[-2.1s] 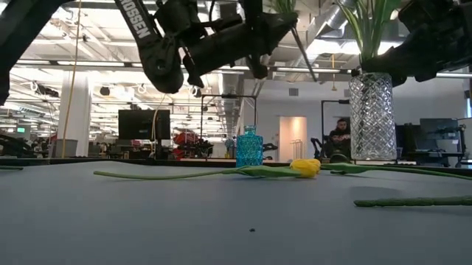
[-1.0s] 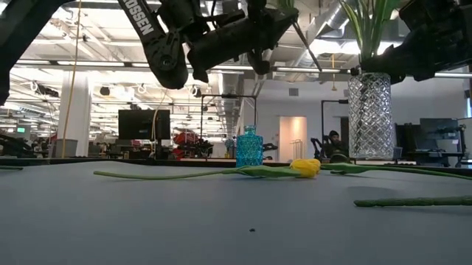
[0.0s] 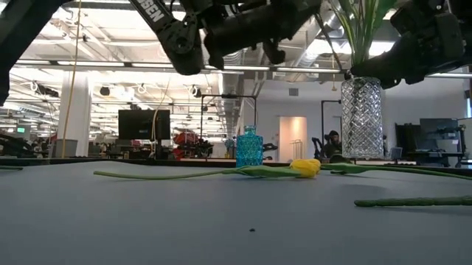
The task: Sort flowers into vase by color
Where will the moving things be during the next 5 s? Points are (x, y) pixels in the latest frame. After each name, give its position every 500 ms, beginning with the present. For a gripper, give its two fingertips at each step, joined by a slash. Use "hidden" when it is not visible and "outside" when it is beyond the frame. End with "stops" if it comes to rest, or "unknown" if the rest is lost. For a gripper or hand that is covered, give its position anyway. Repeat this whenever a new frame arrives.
clear glass vase: (362, 111) (364, 113) (366, 114) (365, 111) (362, 111) (361, 113) (361, 114) (355, 113) (341, 107) (348, 118) (361, 136)
white flower bunch: (322, 24) (331, 27) (341, 30) (349, 34) (352, 40) (351, 48) (350, 55) (346, 56) (338, 51) (343, 64) (355, 84)
white tulip bouquet: (361, 47) (363, 48) (364, 50) (364, 47) (362, 47) (362, 49) (361, 50) (355, 50) (347, 47) (351, 60) (360, 79)
robot's left gripper: outside outside (346, 3)/(346, 3) (356, 24)/(356, 24) (361, 46)/(361, 46) (361, 66)/(361, 66) (357, 74)/(362, 66) (300, 92)/(302, 85) (238, 96)/(239, 92) (224, 95)/(226, 89) (227, 90)/(229, 83)
robot's right gripper: (350, 71)/(345, 77) (353, 70)/(346, 76) (353, 70)/(347, 76) (351, 65)/(346, 72) (348, 70)/(343, 76) (347, 71)/(342, 77) (346, 71)/(342, 77) (343, 69)/(340, 76) (329, 75)/(331, 80) (336, 86)/(345, 87) (350, 112)/(360, 113)

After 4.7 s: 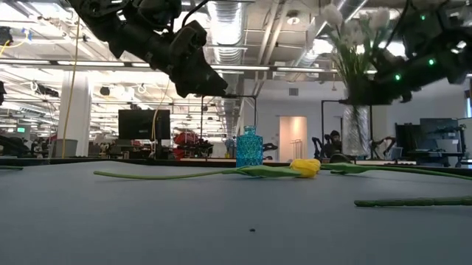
clear glass vase: (356, 127) (364, 142) (363, 144) (363, 144) (361, 144) (356, 145) stops
white flower bunch: (350, 75) (358, 90) (358, 90) (358, 90) (355, 91) (347, 93) stops
white tulip bouquet: (357, 70) (363, 85) (363, 85) (361, 85) (358, 84) (358, 83) (357, 84) (357, 85) (360, 85) stops
robot's left gripper: (225, 94)/(227, 87) (228, 88)/(230, 81) (229, 87)/(231, 78) (229, 86)/(231, 77) (230, 84)/(232, 76) (230, 84)/(232, 76) (231, 82)/(233, 74) (232, 82)/(233, 73) (230, 85)/(231, 76) (209, 104)/(206, 96) (216, 88)/(213, 80)
robot's right gripper: (343, 101)/(353, 102) (351, 116)/(361, 117) (348, 119)/(361, 120) (348, 122)/(363, 124) (349, 124)/(368, 125) (346, 123)/(364, 125) (354, 132)/(372, 131) (358, 128)/(375, 127) (360, 115)/(377, 124) (398, 103)/(403, 126) (462, 113)/(441, 139)

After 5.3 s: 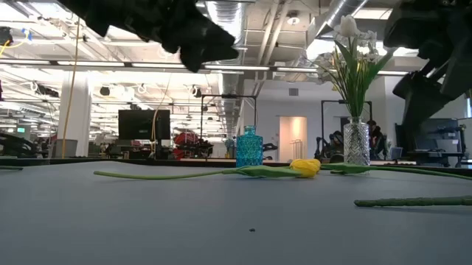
red flower bunch: (417, 202) (417, 202) (416, 202) (415, 199) (410, 197) (409, 195) (408, 193) (402, 184) (408, 80) hidden hidden
robot's left gripper: (237, 54)/(233, 43) (376, 78)/(383, 62) outside outside outside outside (441, 200)/(464, 208) (386, 201)/(386, 201) (272, 76)/(271, 76) outside outside
robot's right gripper: (448, 96)/(410, 127) outside outside outside outside outside outside/(465, 136) outside/(438, 122) (425, 58)/(398, 75) (359, 47)/(345, 66) (267, 3)/(268, 30)

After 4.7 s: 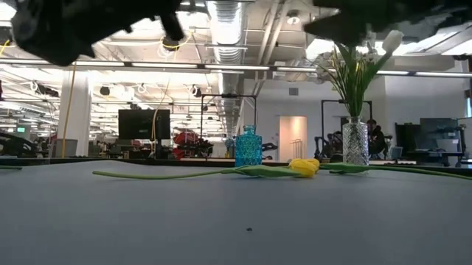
red flower bunch: hidden hidden hidden (269, 23) (282, 29) (287, 34) (287, 35) (284, 34) (264, 39) (249, 48) (254, 53)
robot's left gripper: outside outside outside outside (292, 29)/(292, 11) (302, 37)/(303, 18) (300, 39)/(300, 29) (300, 37)/(300, 37) (274, 67)/(274, 67) (252, 86)/(252, 86) (256, 93)/(256, 93)
robot's right gripper: (315, 4)/(306, 31) outside/(258, 26) (256, 0)/(260, 22) (259, 16)/(260, 17) (279, 61)/(280, 63) (281, 74)/(281, 75) (280, 73)/(281, 74) (281, 63)/(284, 76) (308, 101)/(312, 110) (312, 118)/(317, 124) (308, 111)/(313, 118)

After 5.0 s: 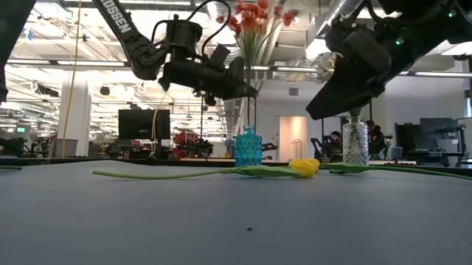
red flower bunch: (254, 53) (258, 74) (268, 88) (272, 95) stops
red flower bunch: (11, 168) (11, 168) (11, 168) (11, 168) (11, 168) (11, 168) (15, 165) (22, 160) (30, 155) (60, 150) (96, 144)
robot's left gripper: (256, 93)/(256, 93) (260, 111)/(260, 111) (256, 117)/(260, 115) (248, 117)/(254, 115) (207, 103)/(212, 97) (114, 123)/(120, 118) (14, 119)/(23, 122) outside (30, 163)/(31, 163) (203, 71)/(203, 71) (240, 79)/(240, 79)
robot's right gripper: (308, 111)/(313, 118) (311, 106)/(314, 115) (311, 106)/(314, 116) (312, 108)/(315, 116) (315, 109)/(316, 116) (326, 102)/(317, 111) (314, 92)/(303, 102) (319, 99)/(304, 107) (311, 86)/(296, 96) (317, 42)/(290, 25) (290, 55)/(275, 30)

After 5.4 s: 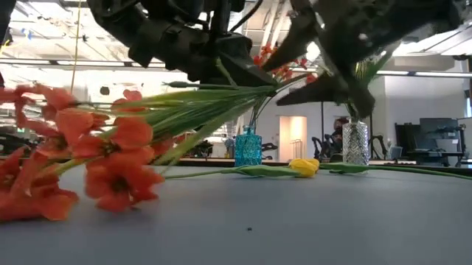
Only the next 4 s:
red flower bunch: (125, 140) (121, 136) (125, 101) (159, 47) (217, 35) (274, 24) (276, 24) (245, 29) (229, 40)
robot's left gripper: (274, 88)/(274, 88) (271, 97)/(271, 97) (276, 90)/(277, 79) (266, 60)/(266, 44) outside outside outside (250, 17)/(250, 17) (239, 69)/(239, 69)
robot's right gripper: (280, 102)/(266, 71) (282, 106)/(277, 96) (290, 106)/(289, 103) (325, 75)/(322, 74) outside (262, 12)/(261, 14) (261, 16)/(260, 20) (279, 47)/(275, 60) (301, 79)/(293, 93)

